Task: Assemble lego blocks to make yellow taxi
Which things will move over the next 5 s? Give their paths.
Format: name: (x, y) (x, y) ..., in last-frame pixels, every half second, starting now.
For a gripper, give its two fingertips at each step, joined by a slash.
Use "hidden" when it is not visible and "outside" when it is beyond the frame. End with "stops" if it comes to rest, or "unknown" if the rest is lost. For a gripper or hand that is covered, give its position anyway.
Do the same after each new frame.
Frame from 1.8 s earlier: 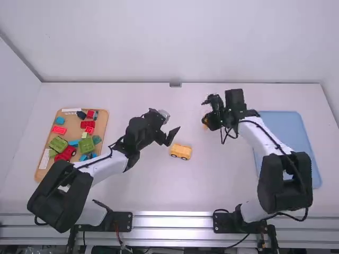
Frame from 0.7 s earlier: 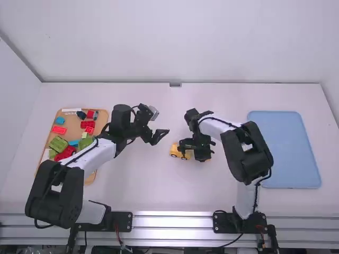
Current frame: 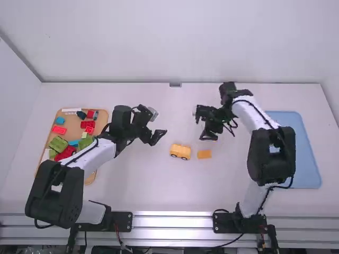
yellow wheeled lego car base: (181, 152) (181, 152) (181, 152) (181, 152) (181, 152) (181, 152) (181, 151) (178, 150) (175, 155) stops
yellow lego roof brick: (204, 154) (204, 154) (204, 154) (204, 154) (204, 154) (204, 154) (204, 152) (203, 147) (195, 144) (192, 140) (189, 138)
robot's left gripper: (152, 118)/(166, 132) (167, 129)/(170, 150) (179, 140)/(176, 160) (186, 141)/(182, 161) (186, 141)/(182, 160) (185, 144)/(181, 161) (183, 146)/(182, 157) (178, 146)/(179, 157) (175, 149)/(177, 164) (171, 146)/(173, 163) (168, 149)/(171, 167)
robot's right gripper: (200, 138)/(202, 120) (198, 147)/(199, 129) (201, 157)/(201, 138) (203, 159)/(203, 144) (203, 158)/(203, 148) (203, 157)/(203, 151) (203, 157)/(203, 151) (202, 150)/(202, 145) (194, 147)/(193, 142) (194, 144)/(193, 138) (187, 143)/(187, 136)

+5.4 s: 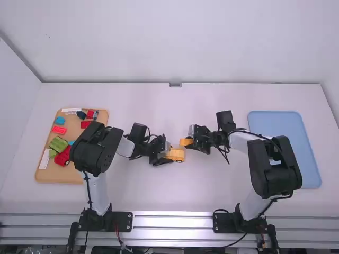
yellow lego roof brick: (186, 142) (181, 148) stops
robot's right gripper: (185, 145)/(186, 139) (180, 151)/(180, 145) (179, 152)/(179, 146) (178, 153)/(177, 147) (177, 154)/(177, 148) (176, 154)/(176, 148) (176, 153)/(176, 147) (176, 154)/(176, 149) (173, 157)/(173, 151) (177, 153)/(177, 147) (176, 155)/(176, 149)

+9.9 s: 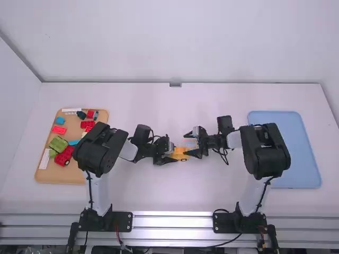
yellow wheeled lego car base: (178, 155) (174, 154) (171, 153) (171, 153) (183, 148) (220, 137) (267, 128) (272, 139) (272, 146) hidden (272, 146)
yellow lego roof brick: (181, 151) (176, 151) (172, 151) (172, 151) (184, 146) (221, 135) (268, 126) (273, 136) (274, 142) hidden (274, 142)
robot's left gripper: (176, 149)/(177, 160) (171, 145)/(174, 164) (151, 132)/(159, 151) (117, 118)/(137, 125) (92, 118)/(115, 111) (88, 113)/(111, 105) (93, 110)/(114, 102) (95, 111)/(116, 102) (106, 111)/(131, 114) (97, 115)/(121, 118) (97, 134)/(112, 134)
robot's right gripper: (183, 152)/(184, 137) (185, 157)/(186, 139) (172, 162)/(171, 143) (164, 163)/(164, 146) (169, 155)/(170, 145) (214, 135)/(220, 127) (259, 123)/(269, 122) (266, 137)/(286, 142) (264, 119)/(288, 122) (238, 109)/(260, 107) (238, 111)/(253, 111)

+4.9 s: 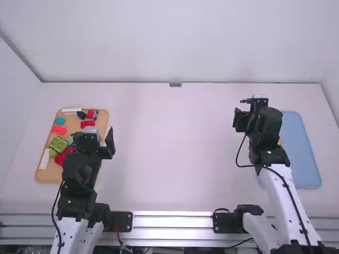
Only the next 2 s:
robot's left gripper: (94, 128)/(112, 129) (105, 144)/(112, 145) (108, 145)/(109, 145) (109, 145)/(109, 145) unknown
robot's right gripper: (236, 108)/(254, 108) (239, 129)/(248, 130) (239, 148)/(239, 148) (240, 148)/(240, 148) unknown

